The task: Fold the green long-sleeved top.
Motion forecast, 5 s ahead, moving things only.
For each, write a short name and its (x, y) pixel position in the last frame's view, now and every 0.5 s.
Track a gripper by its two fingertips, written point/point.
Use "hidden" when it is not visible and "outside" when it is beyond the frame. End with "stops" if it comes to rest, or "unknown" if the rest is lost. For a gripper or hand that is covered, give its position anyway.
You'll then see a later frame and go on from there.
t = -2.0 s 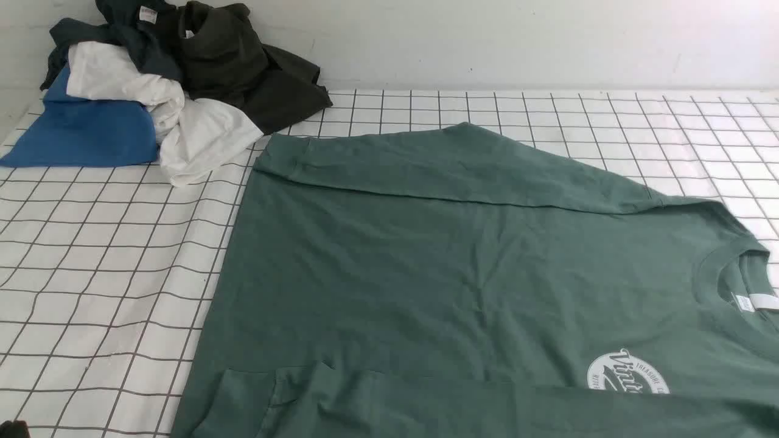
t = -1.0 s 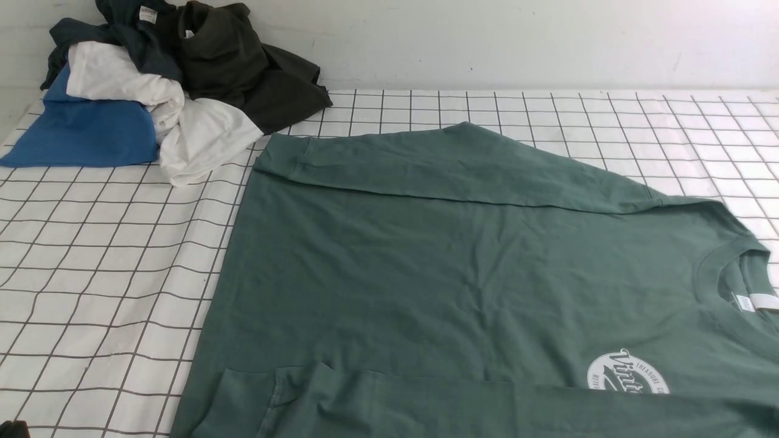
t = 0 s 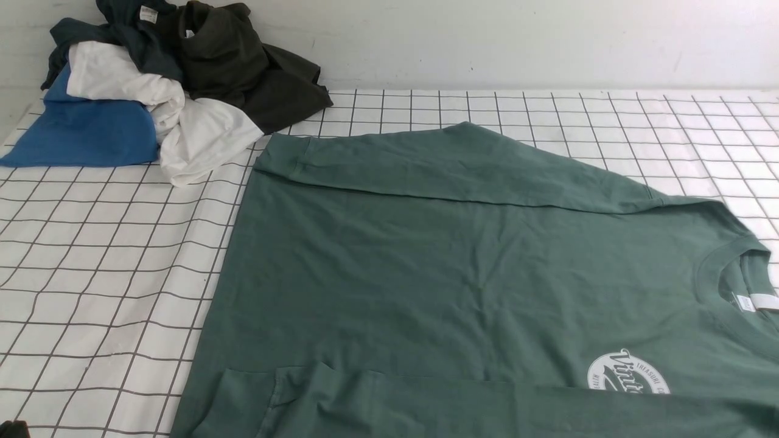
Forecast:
robot's left gripper: outside (33, 437)/(33, 437) (81, 403)/(81, 403) (77, 379)/(77, 379) (85, 352)/(85, 352) (176, 402)/(189, 409) (207, 388)/(244, 403) (227, 387)/(261, 399) (243, 365)/(247, 366) (274, 204)/(278, 206) (267, 232)/(272, 234)
robot's right gripper: outside outside outside outside outside (671, 391)/(671, 391) (656, 382)/(656, 382) (652, 365)/(652, 365) (655, 364)/(655, 364) (683, 353)/(683, 353) (709, 341)/(709, 341)

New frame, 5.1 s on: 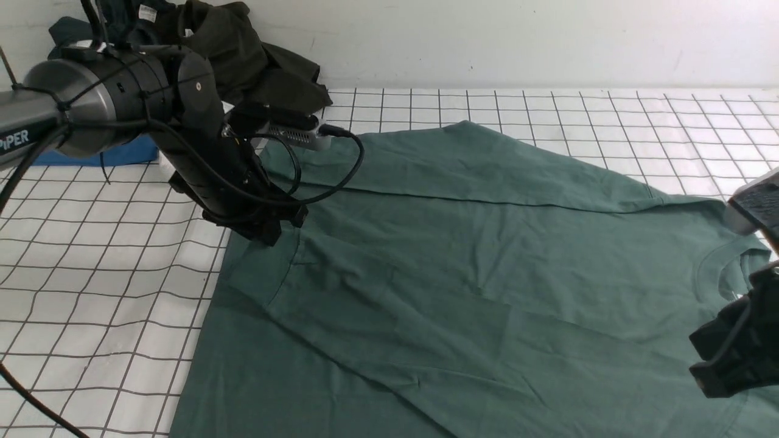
green long-sleeved top: (475, 304) (475, 304) (475, 304) (475, 304) (475, 304) (475, 305) (474, 311) (473, 319) stops
robot's left gripper: (265, 237)/(280, 241) (239, 135)/(278, 137) (266, 156)/(296, 157) (266, 156)/(295, 157) (272, 164)/(286, 164) (276, 131)/(278, 131) (255, 64)/(257, 64) (215, 246)/(217, 247) (200, 270)/(226, 277) (234, 404)/(246, 437) outside
robot's right gripper: (706, 344)/(706, 344) (649, 232)/(649, 232) (632, 239)/(632, 239) (630, 248)/(630, 248) (624, 257)/(624, 257) (625, 257)/(625, 257) (661, 244)/(661, 244) (706, 247)/(706, 247) (697, 279)/(697, 279) (727, 383)/(727, 383) (728, 420)/(728, 420)

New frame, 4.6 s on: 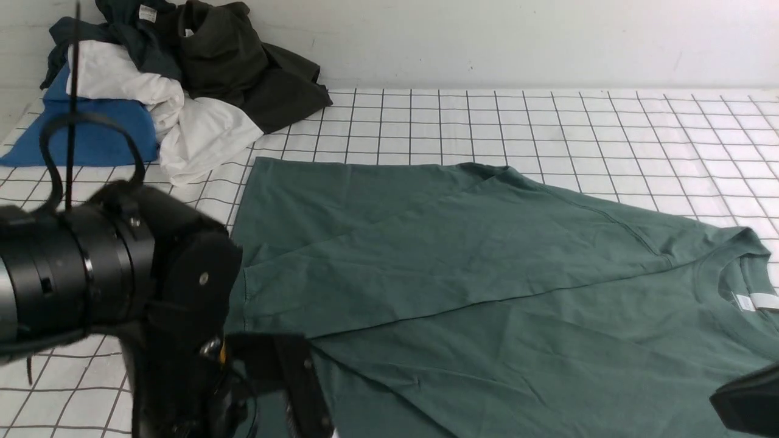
green long-sleeved top: (472, 320) (472, 320) (472, 320) (472, 320) (472, 319) (472, 319) (472, 316) (468, 297) (464, 278) (460, 259) (460, 239)
robot's left gripper: outside outside outside outside outside outside outside outside (169, 309)/(170, 311) (233, 173)/(234, 175) (236, 145)/(237, 146)
robot's right gripper: (728, 403)/(728, 403) (728, 420)/(728, 420) (728, 420)/(728, 420) (749, 409)/(749, 408) outside/(705, 403) outside/(655, 437) outside/(680, 431) outside (681, 330)/(682, 327) (649, 233)/(650, 232) (616, 186)/(617, 185)

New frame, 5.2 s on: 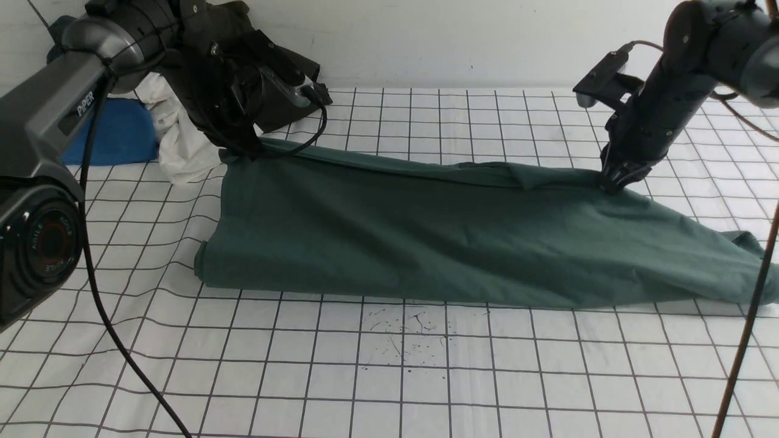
green long-sleeved top: (460, 231) (463, 230) (465, 229) (467, 228) (468, 227) (469, 227) (469, 227) (486, 226) (503, 224) (496, 212) (453, 228)
robot's left gripper: (244, 149)/(245, 150) (252, 153)/(254, 155) (228, 131)/(252, 145) (279, 155)/(280, 156) (282, 166)/(282, 166) (292, 166)/(292, 166) (293, 166)/(293, 166) (293, 166)/(293, 166) (288, 163)/(288, 163) (249, 81)/(249, 81) (204, 42)/(204, 42)
robot's right gripper: (606, 189)/(607, 187) (595, 189)/(598, 186) (587, 174)/(609, 163) (493, 181)/(514, 174) (593, 144)/(620, 140) (764, 125)/outside (761, 266)/outside (728, 269)/(775, 283) outside (691, 34)/(693, 34) (351, 160)/(353, 159)

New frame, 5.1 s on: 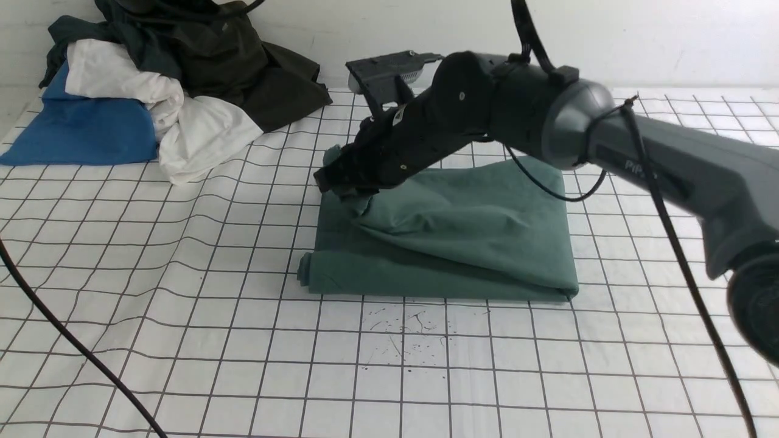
robot's left gripper: (206, 41)/(206, 41) (263, 54)/(263, 54) (325, 274)/(325, 274) (312, 177)/(312, 177) (108, 133)/(108, 133) outside outside stops
robot's right gripper: (335, 182)/(341, 179) (402, 130)/(440, 112) (531, 267)/(531, 266) (532, 178)/(532, 178) (648, 3)/(648, 3) outside outside outside outside outside outside

